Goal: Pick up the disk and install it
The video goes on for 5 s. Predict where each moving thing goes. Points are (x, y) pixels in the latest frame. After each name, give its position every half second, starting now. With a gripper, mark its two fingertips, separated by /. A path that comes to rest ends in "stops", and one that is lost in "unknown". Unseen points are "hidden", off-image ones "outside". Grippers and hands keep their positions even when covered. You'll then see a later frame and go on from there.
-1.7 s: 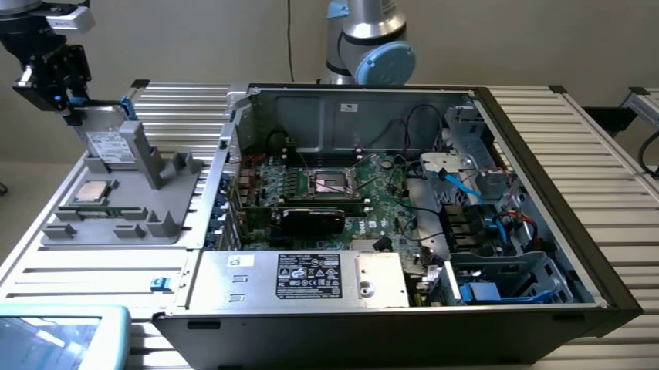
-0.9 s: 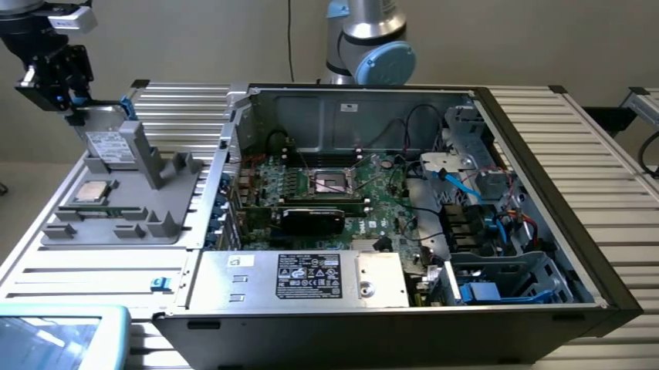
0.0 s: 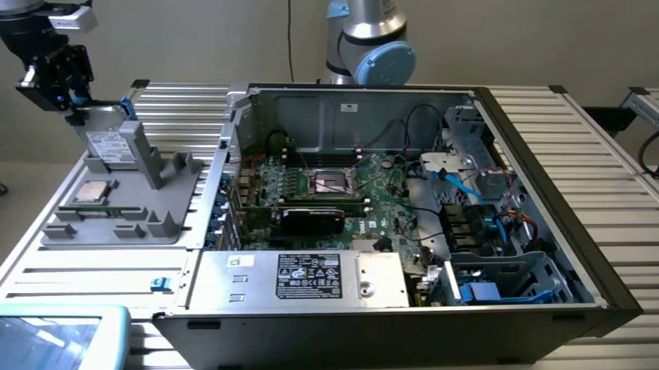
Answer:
hard disk in blue caddy: (109, 138) (109, 138) (109, 138) (109, 138) (109, 138) (109, 138) (109, 138) (108, 136) (106, 131) (104, 127) (101, 123)
gripper: (72, 127)/(83, 113) (72, 127)/(83, 114) (73, 126)/(82, 115) (73, 126)/(82, 116) (74, 126)/(82, 117) (74, 127)/(82, 117) (74, 127)/(82, 117) (73, 125)/(82, 116) (70, 119)/(78, 110) (67, 115)/(75, 105) (64, 109)/(73, 100)

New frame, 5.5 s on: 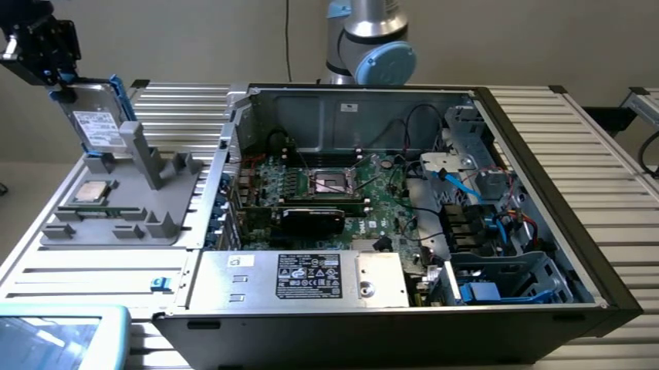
hard disk in blue caddy: (99, 118) (95, 111) (91, 105) (88, 98) (84, 91) (81, 84) (77, 73) (81, 69) (89, 66) (101, 61) (114, 54)
gripper: (60, 103)/(69, 94) (55, 94)/(64, 85) (47, 82)/(57, 73) (46, 80)/(56, 70) (44, 77)/(54, 68) (38, 64)/(48, 55) (34, 53)/(45, 45) (37, 49)/(48, 41) (49, 46)/(59, 37) (62, 41)/(72, 32) (71, 28)/(81, 20)

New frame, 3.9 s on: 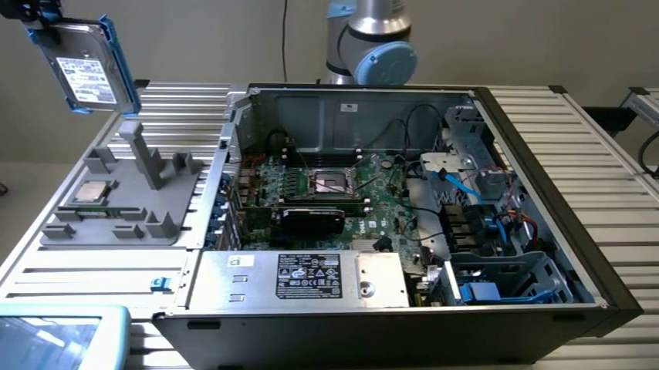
hard disk in blue caddy: (87, 67) (99, 62) (111, 56) (124, 49) (136, 42) (149, 34) (161, 28) (174, 25) (187, 22) (196, 21) (203, 21)
gripper: (46, 47)/(57, 38) (60, 42)/(70, 33) (69, 31)/(79, 23) (79, 19)/(89, 11) (91, 9)/(101, 2) (106, 2)/outside outside outside outside outside outside

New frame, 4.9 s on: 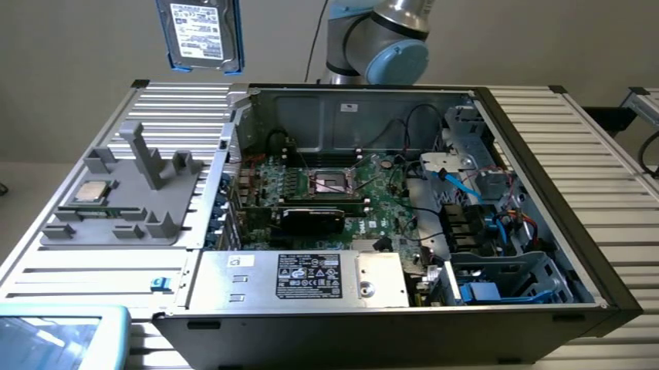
hard disk in blue caddy: (200, 21) (214, 21) (230, 21) (239, 25) (246, 29) (251, 32) (258, 35) (265, 38) (273, 41) (280, 44) (293, 49)
gripper: outside outside outside outside outside (218, 1)/outside (220, 3)/outside (226, 5)/outside (236, 9)/(241, 0) (248, 13)/(252, 4) (261, 17)/(264, 8)

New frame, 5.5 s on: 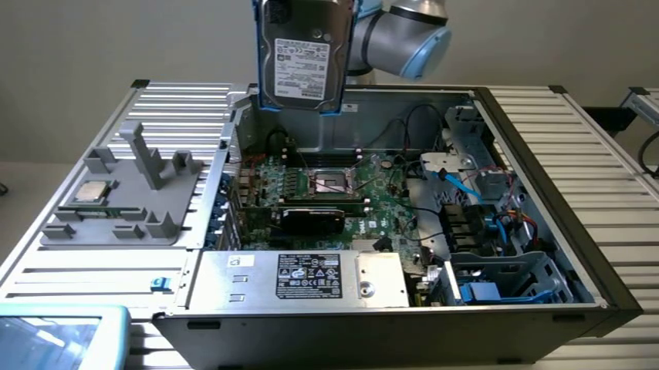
hard disk in blue caddy: (306, 54) (316, 60) (324, 64) (329, 68) (332, 70) (336, 73) (344, 79) (356, 86) (370, 95) (386, 101) (396, 105)
gripper: (273, 23)/(276, 13) (285, 28)/(287, 18) (294, 34)/(296, 23) (300, 38)/(302, 27) (301, 39)/(302, 28) (303, 42)/(305, 30) (311, 50)/(312, 37) (323, 58)/(323, 44) (338, 65)/(338, 51) (356, 72)/(355, 57) (370, 79)/(367, 62)

